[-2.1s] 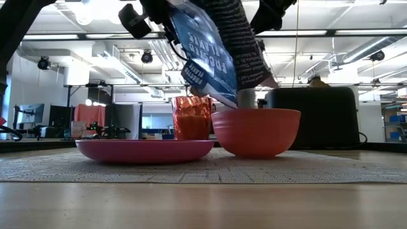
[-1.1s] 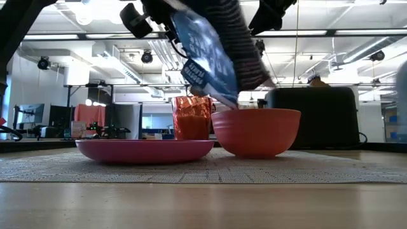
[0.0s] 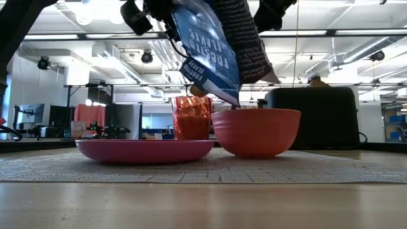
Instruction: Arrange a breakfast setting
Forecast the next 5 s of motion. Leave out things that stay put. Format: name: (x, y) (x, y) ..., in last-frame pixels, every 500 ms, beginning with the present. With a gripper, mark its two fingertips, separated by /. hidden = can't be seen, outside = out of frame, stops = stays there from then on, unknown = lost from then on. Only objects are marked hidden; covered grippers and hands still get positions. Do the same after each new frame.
blue frosted flakes cereal bag: (219, 37) (219, 39) (217, 41) (215, 43) (213, 45) (214, 45) (222, 45) (230, 45) (230, 45) (230, 43) (207, 47)
robot's left gripper: outside outside outside outside outside outside outside (188, 0)/outside outside outside (163, 5)/outside

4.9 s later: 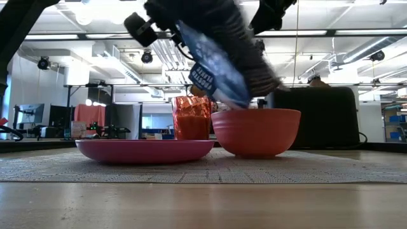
blue frosted flakes cereal bag: (215, 46) (173, 51) (146, 52) (137, 49) (125, 50) (120, 51) (111, 57) (101, 71) (90, 85) (85, 91) (85, 93)
robot's left gripper: outside (158, 21)/(162, 13) (149, 23)/(149, 14) (136, 14)/(133, 8) (112, 23)/(109, 17) (89, 27)/(87, 21) (95, 44)/(97, 42) (88, 72)/(93, 71) (81, 83)/(86, 82) (77, 90)/(82, 89) (74, 94)/(82, 93)

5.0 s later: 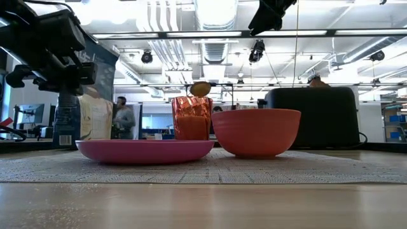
robot's left gripper: (74, 94)/(82, 93) (70, 101)/(84, 99) (58, 108)/(78, 105) (60, 113)/(80, 108) (111, 91)/(122, 80) (147, 58)/(147, 45) (150, 53)/(149, 43) (139, 58)/(137, 47) (134, 61)/(128, 54) (135, 53)/(125, 41) (134, 55)/(123, 41)
robot's right gripper: (249, 27)/(251, 33) (249, 27)/(251, 33) (249, 27)/(251, 33) (249, 27)/(251, 33) (249, 27)/(251, 33) (249, 27)/(251, 33) (249, 27)/(251, 33) (248, 26)/(251, 32) (256, 31)/(261, 40) (303, 61)/(311, 62) (309, 78)/(316, 78)

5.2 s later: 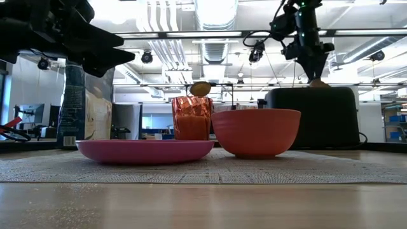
slice of brown toast: (316, 93) (316, 93) (316, 93) (316, 93) (316, 89) (309, 75) (285, 55) (249, 34) (216, 17) (180, 45) (164, 75)
robot's left gripper: (134, 55)/(123, 42) (134, 55)/(123, 42) (134, 55)/(123, 41) (134, 56)/(123, 42) (134, 56)/(123, 42) (134, 56)/(123, 42) (134, 55)/(123, 41) (134, 59)/(124, 43) (133, 57)/(121, 39) (126, 52)/(106, 28) (117, 52)/(90, 26)
robot's right gripper: (312, 79)/(319, 77) (318, 86)/(324, 85) (318, 88)/(322, 86) (318, 88)/(319, 87) (321, 85)/(322, 85) (313, 67)/(314, 67) (293, 46)/(293, 47) (260, 28)/(260, 29) (231, 8)/(231, 10) (199, 37)/(199, 39) (174, 71)/(174, 72)

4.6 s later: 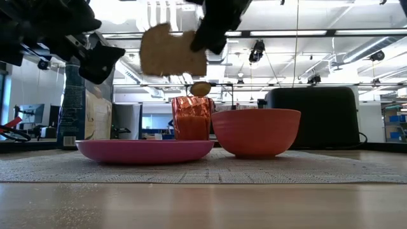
slice of brown toast: (173, 52) (162, 81) (152, 110) (150, 121) (152, 125) hidden hidden hidden hidden hidden hidden
robot's left gripper: (123, 50)/(102, 26) (116, 52)/(90, 26) (114, 52)/(87, 24) (115, 51)/(88, 24) (115, 51)/(88, 23) (114, 48)/(88, 20) (124, 41)/(104, 15) (130, 25)/outside (125, 4)/outside (106, 9)/outside outside
robot's right gripper: (193, 47)/(193, 48) (173, 77)/(172, 78) (170, 108)/(170, 109) (171, 105)/(171, 106) (169, 91)/(169, 96) (219, 42)/(218, 51) (327, 10)/(328, 20) outside outside outside outside

